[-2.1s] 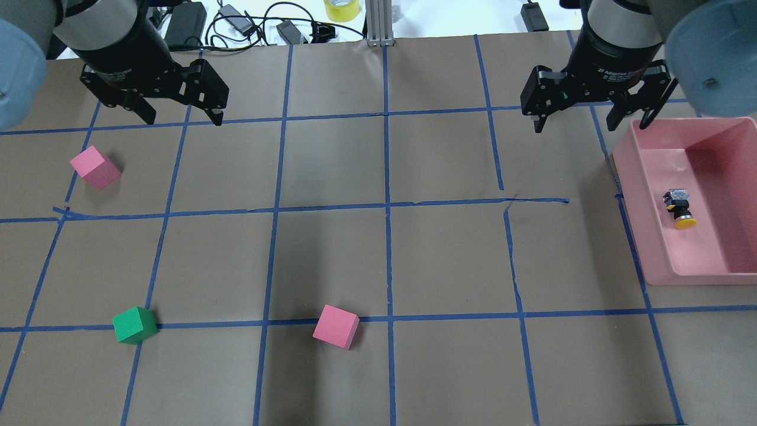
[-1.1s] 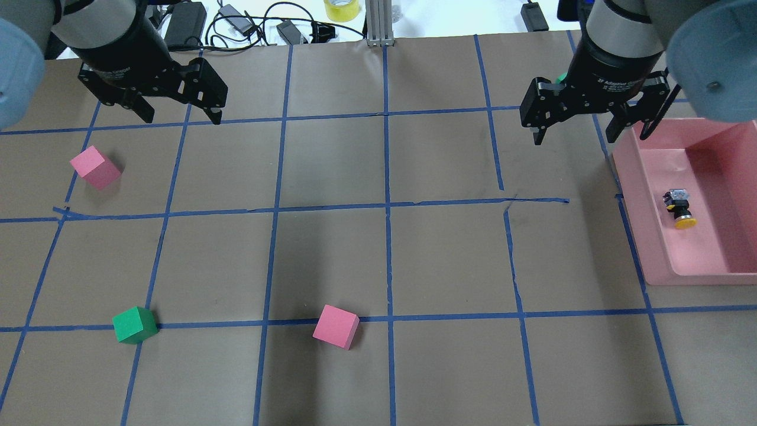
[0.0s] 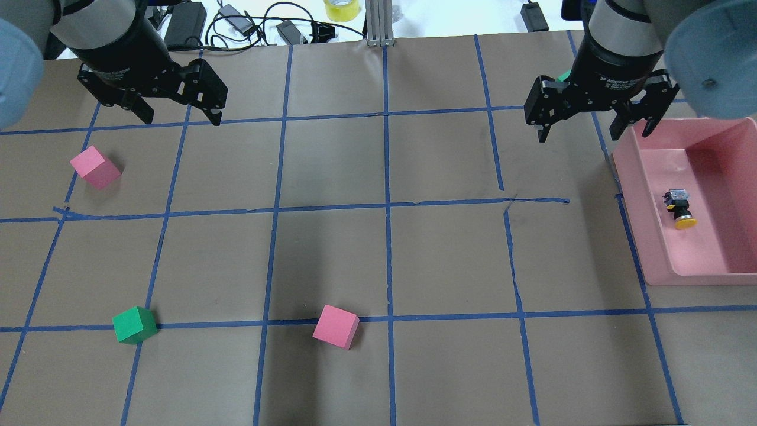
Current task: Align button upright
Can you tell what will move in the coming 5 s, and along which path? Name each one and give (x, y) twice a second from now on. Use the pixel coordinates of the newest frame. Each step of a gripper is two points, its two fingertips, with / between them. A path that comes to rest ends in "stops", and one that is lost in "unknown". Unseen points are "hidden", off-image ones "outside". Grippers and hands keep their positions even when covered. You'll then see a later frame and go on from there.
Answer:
yellow-capped black push button: (679, 208) (679, 208) (679, 208) (679, 208) (679, 208) (679, 208) (679, 208) (685, 208) (709, 200) (733, 166) (678, 135)
robot's right gripper: (543, 137)/(610, 135) (600, 129)/(668, 128) (689, 147)/(753, 148) (702, 174)/outside (689, 187)/(742, 187) (674, 198)/(723, 198) (666, 206)/(713, 207) (666, 215)/(706, 216) (701, 210)/(718, 210) (727, 176)/(747, 176) (685, 141)/(706, 140)

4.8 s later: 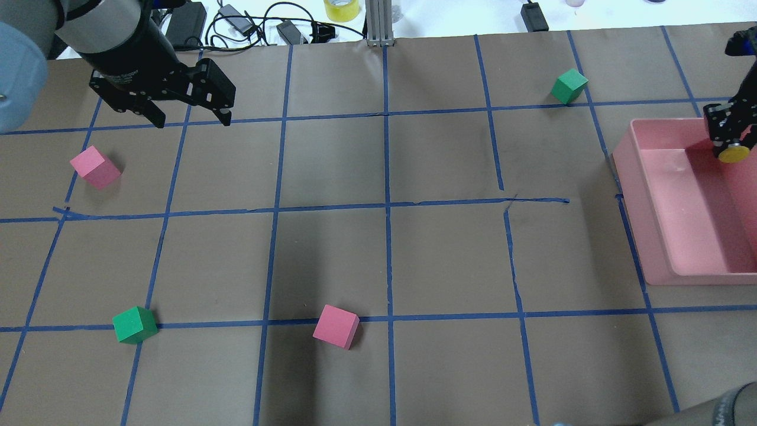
yellow-capped black push button: (730, 142) (597, 124) (489, 131) (384, 142) (373, 156) (369, 161) (369, 161) (369, 161) (369, 161) hidden hidden
robot's left gripper: (166, 123)/(226, 120) (165, 123)/(226, 120) (166, 123)/(226, 120) (166, 124)/(226, 121) (168, 120)/(228, 117) (177, 115)/(237, 110) (216, 133)/(272, 129) (274, 142)/(326, 141) (323, 167)/(371, 168) (337, 175)/(381, 176) (347, 167)/(387, 168)
robot's right gripper: (717, 153)/(739, 153) (590, 132)/(609, 132) (459, 137)/(475, 136) (380, 149)/(394, 149) (363, 163)/(376, 164) (357, 159)/(394, 159) (417, 124)/(465, 125) (453, 117)/(507, 119) (457, 128)/(511, 130) (465, 123)/(519, 121) (481, 114)/(536, 112)

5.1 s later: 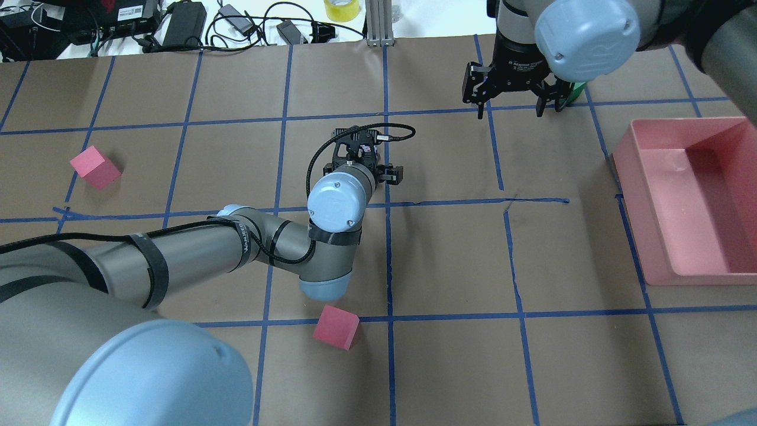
yellow-capped black push button: hidden hidden hidden hidden hidden hidden hidden (377, 173) (387, 185) stops
robot's left gripper: (348, 165)/(388, 166) (351, 161)/(390, 163) (350, 165)/(387, 166) (353, 163)/(380, 164) (360, 161)/(375, 162) (352, 138)/(369, 139) (350, 143)/(368, 140) (379, 181)/(392, 169) (382, 193)/(391, 178) (396, 196)/(403, 181) (385, 195)/(392, 181)
robot's right gripper: (482, 114)/(536, 112) (483, 115)/(537, 113) (483, 116)/(537, 114) (481, 110)/(537, 109) (487, 115)/(544, 107) (490, 121)/(548, 111) (490, 121)/(549, 111) stops

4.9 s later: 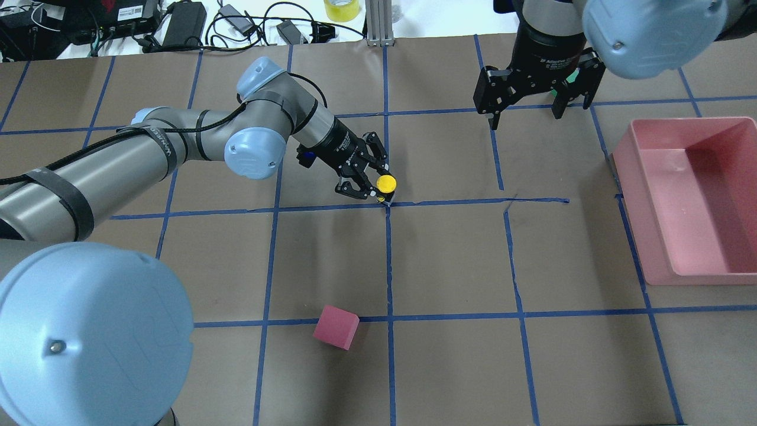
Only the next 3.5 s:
robot's left gripper: (385, 195)/(392, 180) (385, 198)/(392, 183) (376, 186)/(391, 154) (354, 151)/(378, 107) (307, 145)/(349, 100) (234, 128)/(291, 127) (161, 109)/(220, 122) (166, 117)/(227, 118)
robot's right gripper: (494, 125)/(553, 115) (495, 125)/(554, 115) (495, 125)/(554, 115) (496, 128)/(557, 122) (504, 128)/(570, 126) stops

